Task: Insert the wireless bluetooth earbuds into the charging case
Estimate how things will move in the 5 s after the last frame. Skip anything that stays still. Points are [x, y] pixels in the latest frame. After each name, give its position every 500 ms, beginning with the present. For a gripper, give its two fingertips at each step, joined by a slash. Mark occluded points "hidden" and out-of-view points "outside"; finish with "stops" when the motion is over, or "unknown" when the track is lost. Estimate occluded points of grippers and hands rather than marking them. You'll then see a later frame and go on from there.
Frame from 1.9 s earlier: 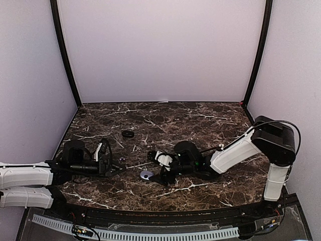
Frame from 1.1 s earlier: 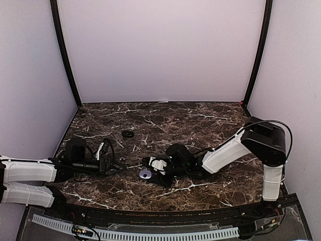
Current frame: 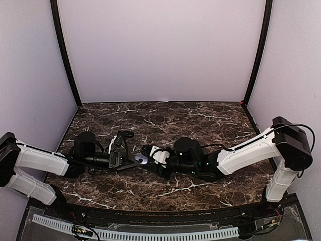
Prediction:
lavender charging case: [141, 159] [139, 155] [137, 153] [137, 153] [137, 154] [136, 155] [136, 156] [136, 156] [129, 149] [111, 137] [100, 134]
robot's left gripper: [137, 165]/[138, 163] [137, 161]/[139, 159] [138, 160]/[139, 158] [139, 160]/[139, 160] [137, 161]/[138, 163] [139, 160]/[139, 164] [139, 161]/[138, 166] [138, 163]/[137, 167] [134, 154]/[134, 158] [112, 141]/[115, 143] [100, 140]/[104, 141]
robot's right gripper: [144, 167]/[147, 157] [142, 163]/[146, 154] [142, 161]/[145, 153] [144, 165]/[149, 154] [148, 162]/[153, 149] [141, 163]/[147, 148] [139, 158]/[146, 145] [145, 150]/[152, 141] [152, 146]/[160, 139] [137, 159]/[144, 152] [120, 163]/[128, 155]

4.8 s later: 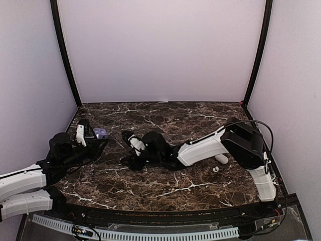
lavender charging case: [100, 134] [98, 134] [96, 135] [98, 137] [101, 138] [101, 139] [111, 146] [124, 155] [136, 162] [145, 168] [145, 168]
small purple earbud: [122, 159] hidden hidden hidden hidden hidden hidden hidden hidden [162, 174] [162, 174]
robot's left gripper: [103, 139]/[107, 140] [97, 139]/[101, 140] [97, 139]/[101, 140] [99, 141]/[103, 142] [103, 143]/[107, 145] [98, 142]/[102, 143] [115, 152]/[117, 155] [126, 162]/[126, 165] [139, 169]/[140, 170] [141, 170]/[146, 168] [107, 164]/[121, 162]
robot's right gripper: [122, 161]/[130, 153] [119, 164]/[127, 155] [117, 162]/[122, 156] [130, 167]/[133, 163] [156, 175]/[162, 168] [128, 171]/[136, 161] [136, 172]/[142, 163] [135, 164]/[140, 155] [155, 153]/[161, 147] [159, 156]/[165, 150] [163, 152]/[169, 147]

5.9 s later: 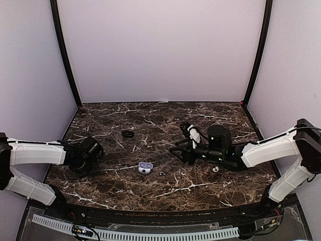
robot's left gripper: [87, 172]/[96, 170] [90, 170]/[94, 169] [108, 170]/[112, 169] [149, 161]/[153, 161] [161, 165]/[170, 166] [144, 150]/[157, 151] [119, 155]/[130, 156] [119, 160]/[128, 161] [124, 170]/[132, 172] [126, 169]/[133, 171] [116, 162]/[124, 162]
robot's right gripper: [170, 150]/[176, 144] [169, 152]/[175, 146] [169, 152]/[175, 146] [174, 150]/[180, 145] [186, 140]/[193, 136] [184, 143]/[191, 138] [161, 150]/[166, 145] [149, 157]/[152, 152] [147, 163]/[150, 159] [145, 172]/[148, 164] [147, 177]/[150, 166]

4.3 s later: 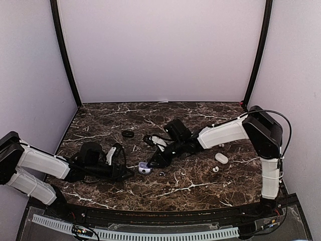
lavender charging case: [145, 168] [145, 168] hidden [145, 168] [145, 167] hidden hidden [145, 156] [144, 156] [144, 156] [145, 158]
robot's left gripper: [126, 172]/[134, 174] [122, 163]/[130, 164] [111, 162]/[119, 160] [111, 163]/[118, 161] [114, 165]/[120, 163] [122, 165]/[125, 166] [122, 163]/[128, 164] [122, 162]/[128, 163] [124, 163]/[131, 163] stops
robot's right gripper: [148, 166]/[151, 161] [145, 176]/[148, 165] [147, 177]/[149, 166] [145, 175]/[146, 167] [145, 173]/[146, 167] [144, 165]/[145, 159] [149, 159]/[152, 151] [145, 153]/[150, 149] [147, 154]/[152, 152] [146, 155]/[151, 153] [147, 159]/[151, 157]

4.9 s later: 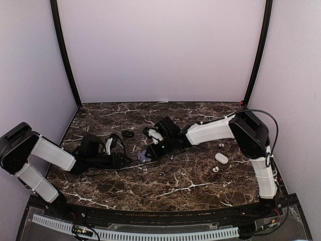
lavender charging case: [144, 157] [147, 163] [147, 163] [147, 163] [146, 164] [146, 165] [148, 163] [147, 158] [145, 158] stops
robot's left gripper: [126, 161]/[132, 161] [126, 163]/[132, 162] [128, 159]/[133, 160] [127, 159]/[132, 161] [126, 159]/[132, 161] [126, 160]/[132, 162] [125, 158]/[131, 161] [125, 159]/[131, 163] [138, 164]/[142, 167] [141, 160]/[142, 164] [141, 160]/[142, 164]
robot's right gripper: [146, 156]/[151, 154] [149, 162]/[153, 160] [147, 156]/[150, 154] [146, 156]/[151, 154] [146, 160]/[150, 158] [146, 160]/[149, 159] [148, 157]/[149, 156] [146, 153]/[148, 152] [143, 150]/[145, 149] stops

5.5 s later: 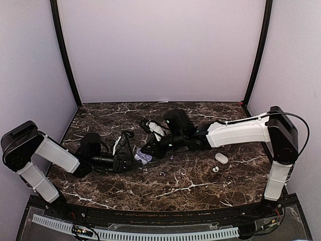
lavender charging case: [143, 157] [142, 157] [141, 157] [141, 162] [140, 163] [136, 159] [129, 152] stops
robot's left gripper: [141, 163]/[141, 165] [141, 163]/[141, 166] [141, 163]/[141, 166] [141, 163]/[141, 165] [138, 165]/[138, 167] [128, 153]/[128, 157] [124, 150]/[124, 156] [126, 155]/[127, 160] stops
robot's right gripper: [141, 151]/[142, 150] [141, 151]/[142, 150] [141, 151]/[142, 150] [140, 151]/[141, 150] [148, 151]/[151, 149] [165, 147]/[168, 144] [180, 144]/[185, 142] [181, 152]/[185, 151] [174, 149]/[178, 149] [172, 152]/[176, 152] [171, 156]/[175, 156]

